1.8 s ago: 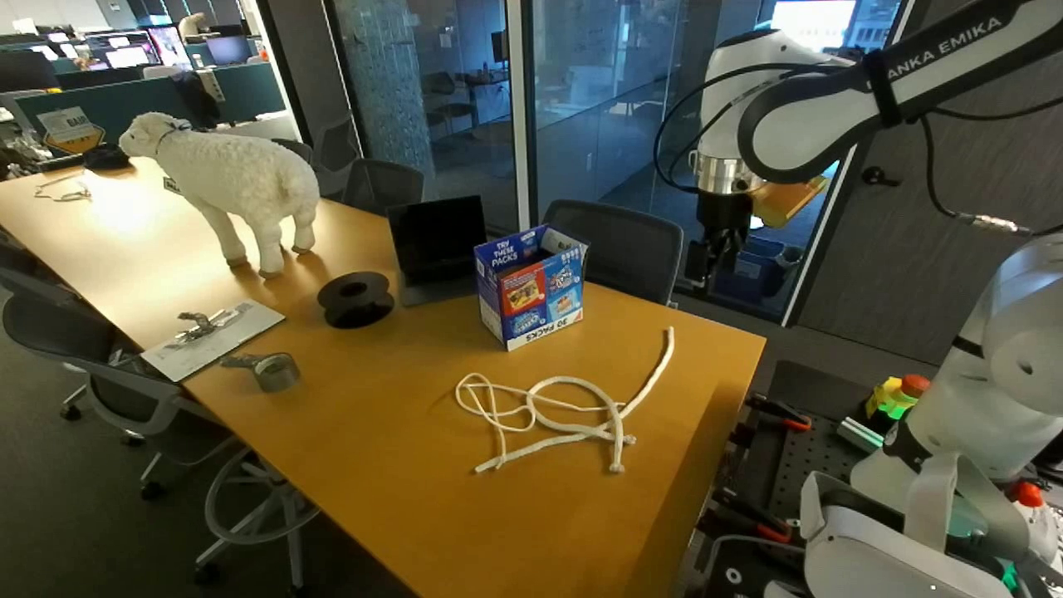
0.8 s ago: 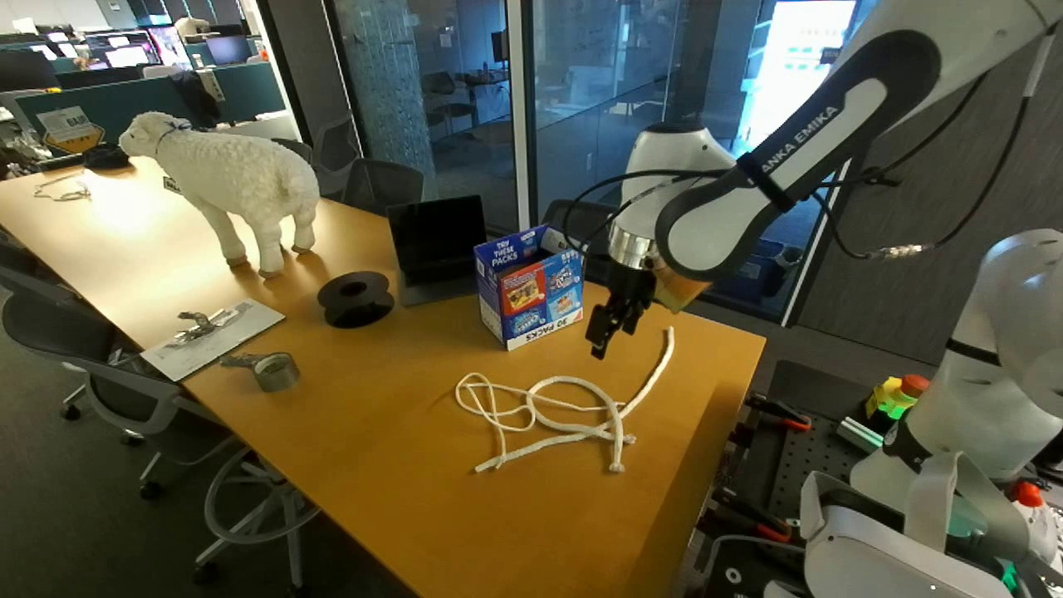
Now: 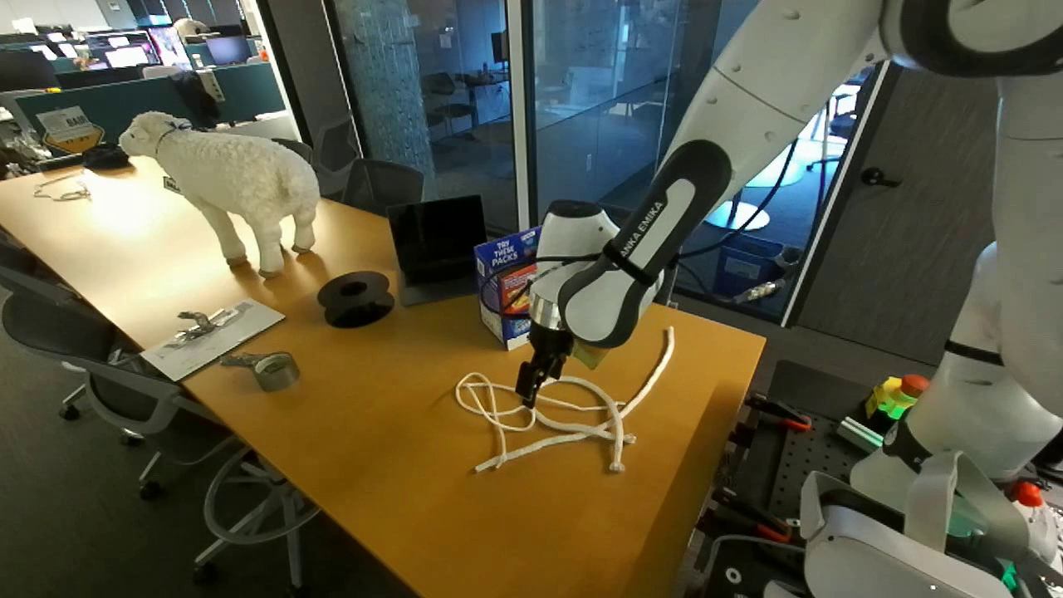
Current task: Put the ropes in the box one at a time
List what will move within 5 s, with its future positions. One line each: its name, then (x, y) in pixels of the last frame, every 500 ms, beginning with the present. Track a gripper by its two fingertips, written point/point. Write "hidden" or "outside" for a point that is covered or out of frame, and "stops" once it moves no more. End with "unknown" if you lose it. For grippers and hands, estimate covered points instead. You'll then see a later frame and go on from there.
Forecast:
thin white rope: (507, 407) (507, 407) (507, 407) (507, 407) (507, 407) (505, 406) (508, 397) (520, 376) (531, 351) (539, 296) (557, 208)
gripper: (553, 378)/(530, 405) (531, 395)/(512, 423) (519, 395)/(503, 424) (510, 398)/(493, 427) (505, 397)/(488, 425) (502, 401)/(488, 425) (496, 406)/(492, 413) (499, 403)/(498, 404) (521, 330)/(521, 332) (536, 251)/(535, 252) (578, 143)/(576, 144)

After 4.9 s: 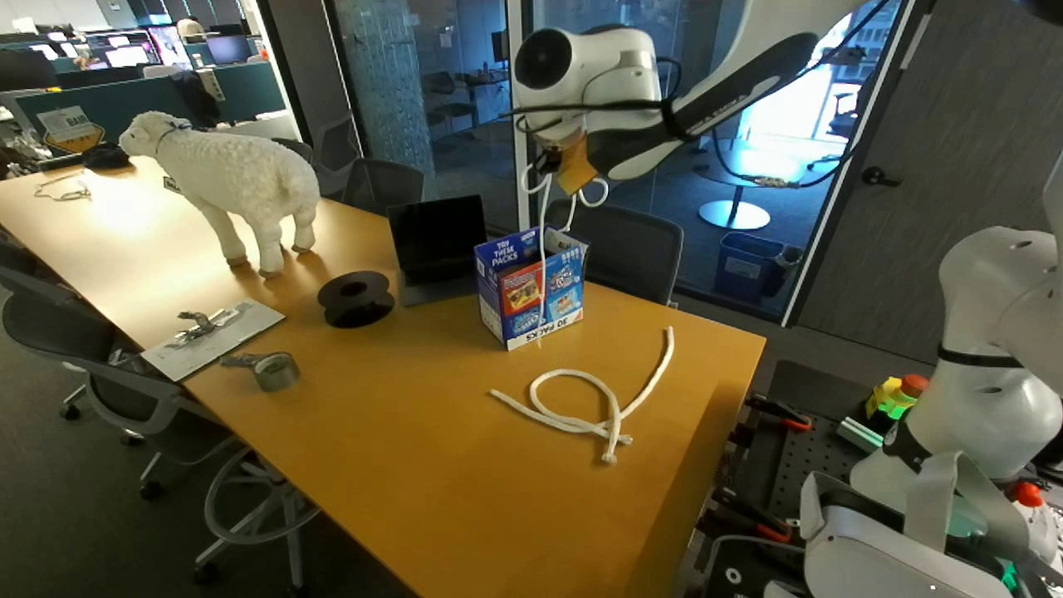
thin white rope: (555, 211) (571, 188) (588, 166) (597, 144) (576, 127) (555, 109) (533, 104) (507, 131) (494, 170) (496, 200) (503, 216)
gripper: (570, 158)/(568, 160) (630, 68)/(628, 69) (634, 67)/(631, 68) (611, 70)/(609, 70) (584, 74)/(582, 74) (565, 40)/(563, 40) (542, 37)/(540, 36) (516, 67)/(515, 66) (499, 115)/(497, 114) (501, 153)/(500, 152) (516, 174)/(514, 174)

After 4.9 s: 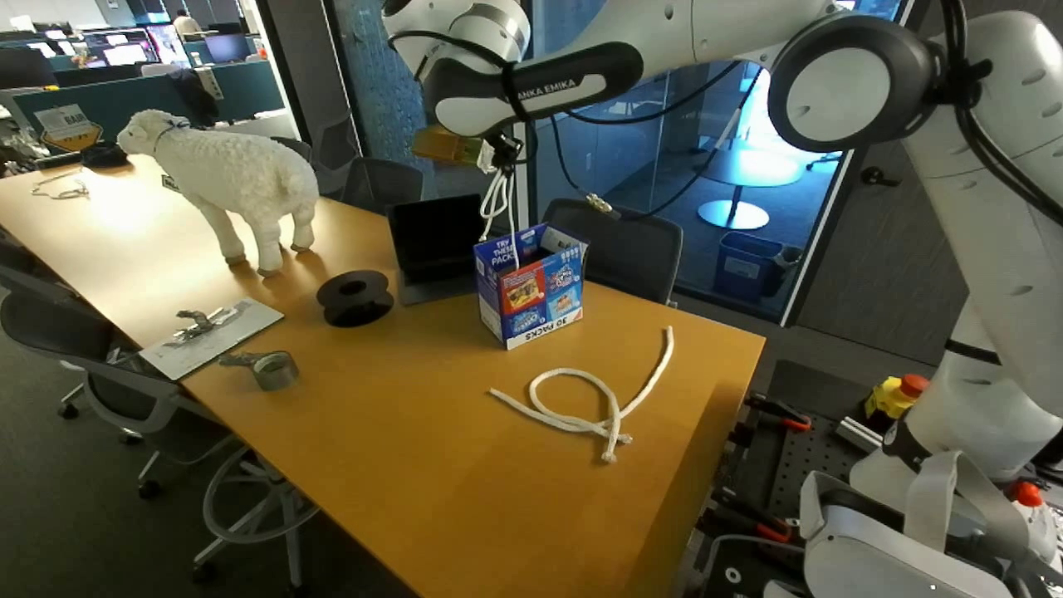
thin white rope: (502, 216) (506, 217) (516, 240) (527, 268) (536, 291) (534, 283) (528, 270) (523, 263) (519, 274) hidden hidden
gripper: (511, 173)/(510, 173) (519, 171)/(517, 171) (524, 187)/(522, 187) (571, 250)/(570, 250) (577, 265)/(576, 264) (558, 254)/(556, 253) (545, 215)/(544, 214) (533, 212)/(531, 211) (520, 213)/(519, 212) (522, 217)/(521, 215) (528, 235)/(513, 222)

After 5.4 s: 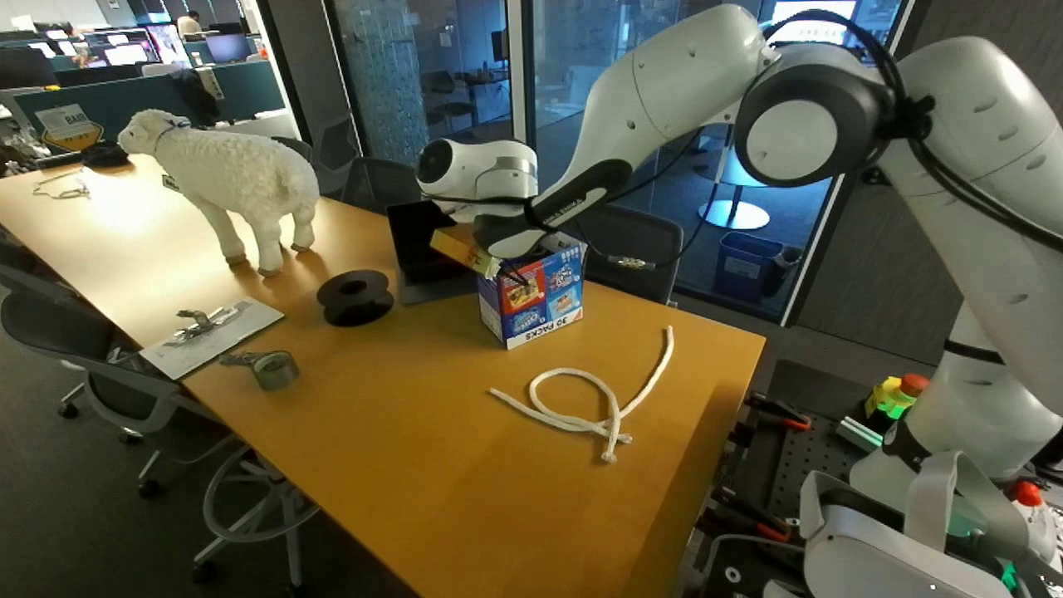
thick white rope with frayed ends: (581, 410) (581, 410) (581, 410) (581, 410) (581, 410) (581, 410) (581, 410) (581, 410) (580, 410) (578, 410) (573, 381)
gripper: (526, 249)/(495, 234) (537, 257)/(497, 248) (582, 318)/(537, 318) (629, 387)/(584, 395) (643, 412)/(599, 424) (639, 433)/(598, 445) (626, 428)/(587, 440) (625, 425)/(586, 436) (625, 427)/(589, 437) (610, 433)/(595, 437) (603, 423)/(598, 424)

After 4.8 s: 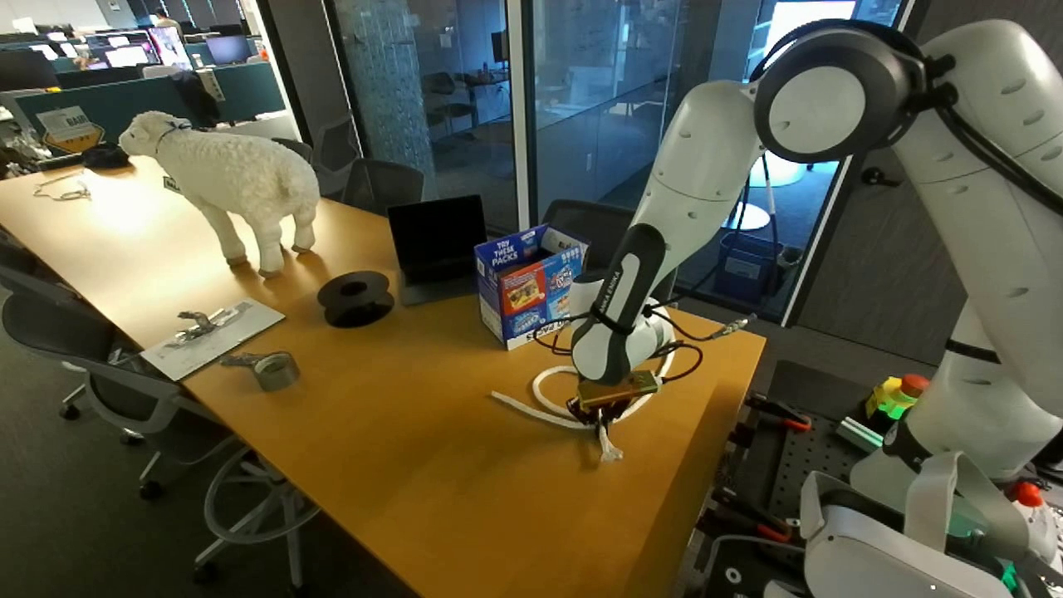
thick white rope with frayed ends: (578, 409) (566, 339) (555, 270) (539, 241) (523, 217) (514, 234) (512, 251) (512, 256) (510, 259) hidden hidden
gripper: (605, 433)/(599, 435) (593, 381)/(588, 382) (572, 273)/(566, 273) (554, 172)/(549, 172) (537, 194)/(531, 194) (527, 232)/(521, 232) (523, 242)/(518, 243) (525, 245)/(520, 246) (523, 248)/(517, 248) (530, 245)/(504, 247) (536, 247)/(496, 258)

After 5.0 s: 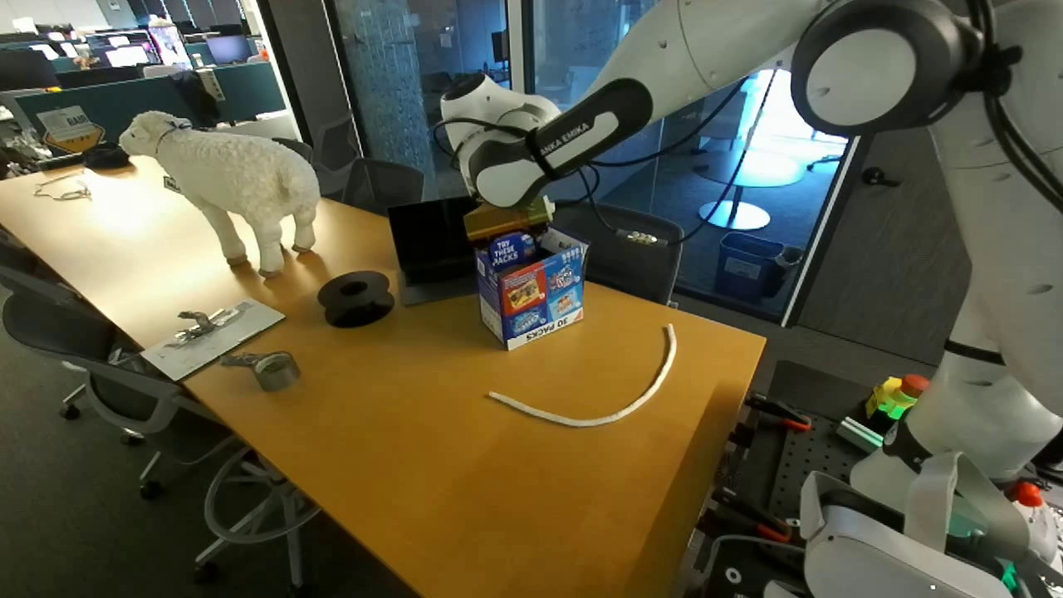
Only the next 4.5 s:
gripper: (536, 247)/(496, 258) (618, 252)/(575, 273) (653, 314)/(604, 331) (651, 357)/(602, 358) (652, 376)/(610, 364) (638, 394)/(603, 372) (651, 418)/(615, 396) stops

